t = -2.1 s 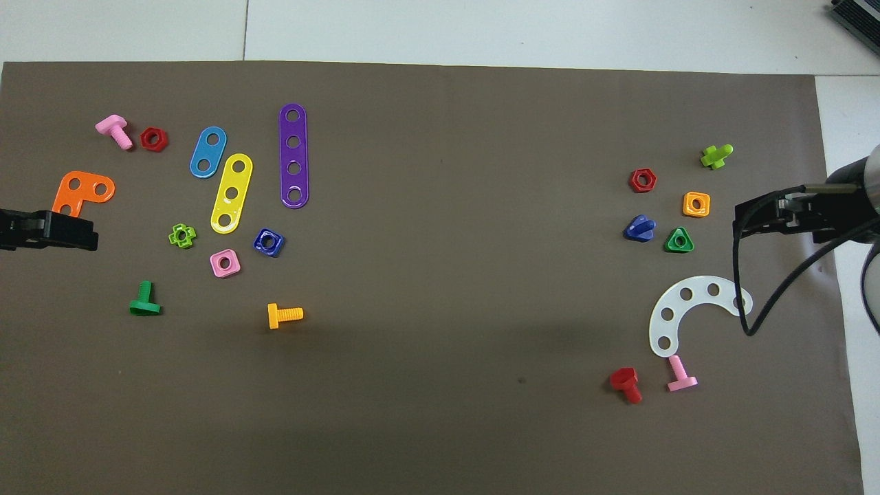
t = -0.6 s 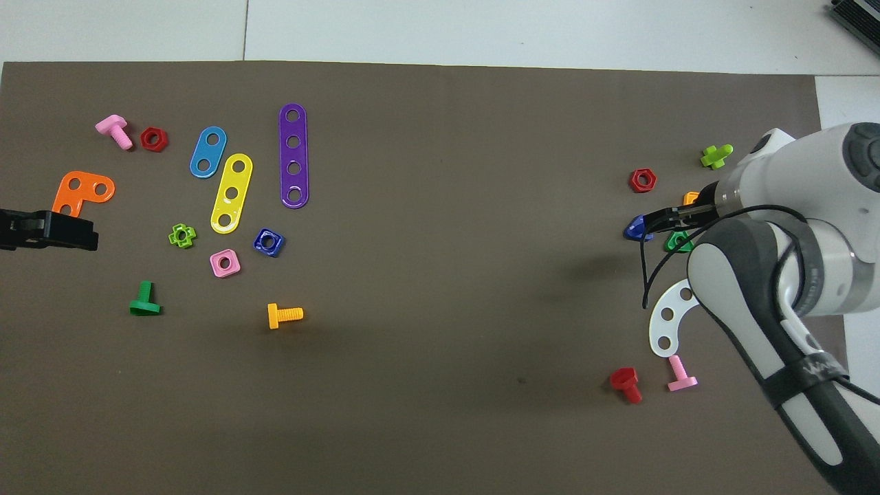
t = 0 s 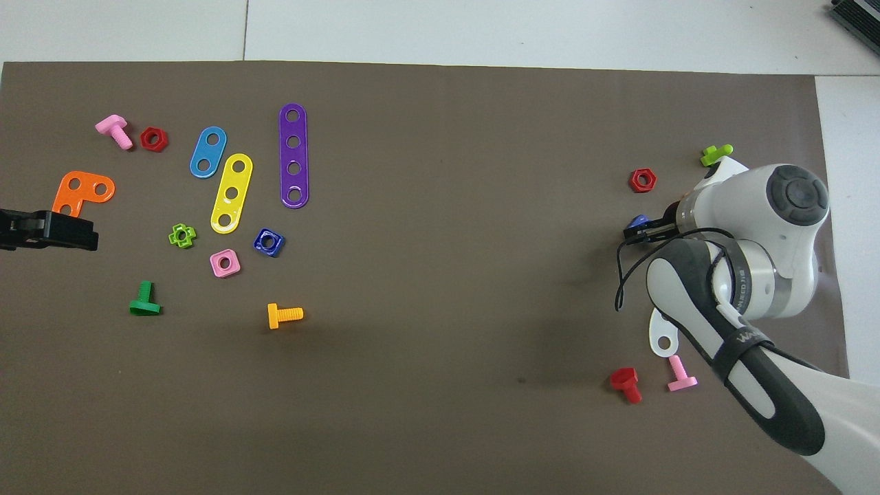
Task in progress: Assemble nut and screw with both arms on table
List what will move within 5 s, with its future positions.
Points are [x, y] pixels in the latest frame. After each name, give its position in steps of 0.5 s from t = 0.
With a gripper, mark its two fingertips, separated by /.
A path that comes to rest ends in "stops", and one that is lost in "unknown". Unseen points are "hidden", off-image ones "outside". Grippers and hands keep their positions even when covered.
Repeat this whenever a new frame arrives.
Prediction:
blue triangular-head screw: [639, 228] [639, 228] [639, 227] [640, 224] [641, 221] hidden hidden hidden hidden [432, 230] [432, 230]
robot's left gripper: [86, 240]/[9, 241] [86, 240]/[9, 241] [86, 240]/[9, 241] [86, 240]/[9, 241] [86, 240]/[9, 241] [86, 240]/[9, 241] [86, 240]/[9, 241] [87, 240]/[9, 241] [91, 238]/[14, 238] [162, 235]/[93, 228] [247, 213]/[193, 202]
robot's right gripper: [665, 228]/[631, 236] [654, 230]/[633, 235] [653, 230]/[634, 234] [648, 230]/[639, 233] [646, 198]/[636, 200] [506, 200]/[495, 201] [434, 231]/[424, 231] [440, 233]/[425, 232] [482, 204]/[431, 195] [634, 175]/[573, 156] [780, 206]/[707, 192]

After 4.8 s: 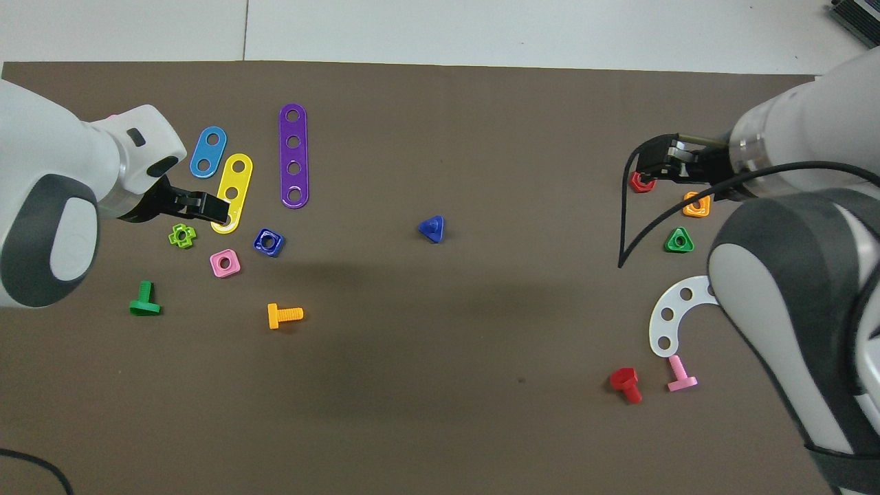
blue square nut: [270, 242] [270, 242] [270, 242] [270, 242] [273, 243] [276, 243] [275, 235] [283, 219] [324, 220] hidden hidden
robot's left gripper: [216, 214]/[157, 206] [259, 223]/[211, 209] [279, 237]/[239, 223] [281, 245]/[245, 231] [285, 253]/[255, 240] [282, 254]/[257, 243] [278, 248]/[257, 239] [290, 229]/[266, 224] [353, 230]/[328, 232] [408, 221]/[383, 226] [437, 222]/[413, 227]
robot's right gripper: [715, 192]/[648, 175] [809, 223]/[735, 209] [828, 233]/[754, 226] stops

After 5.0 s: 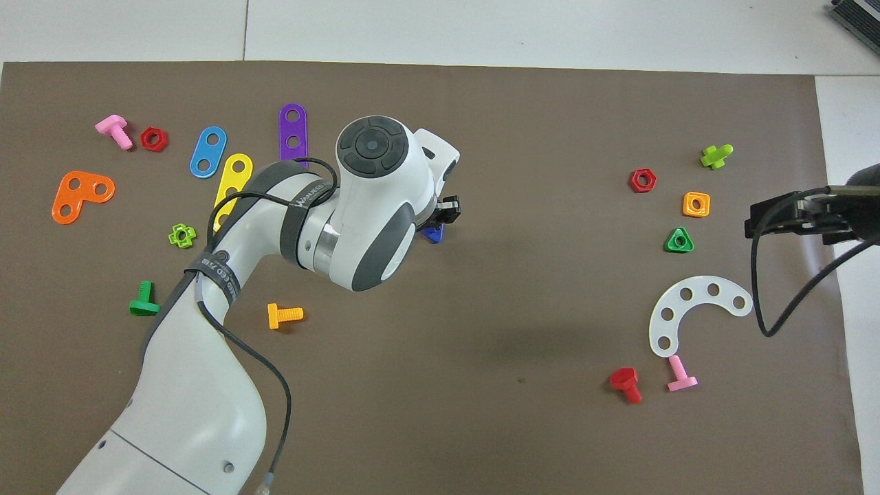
robot's left gripper: [437, 222]/[412, 227] [440, 222]/[416, 226] [443, 224]/[419, 228] [445, 227]/[421, 231] [448, 224]/[415, 229] [439, 213]/[390, 221] [333, 175]/[276, 183] [188, 217]/[125, 221] [91, 232]/[15, 238] [93, 236]/[12, 240] [87, 213]/[5, 217]

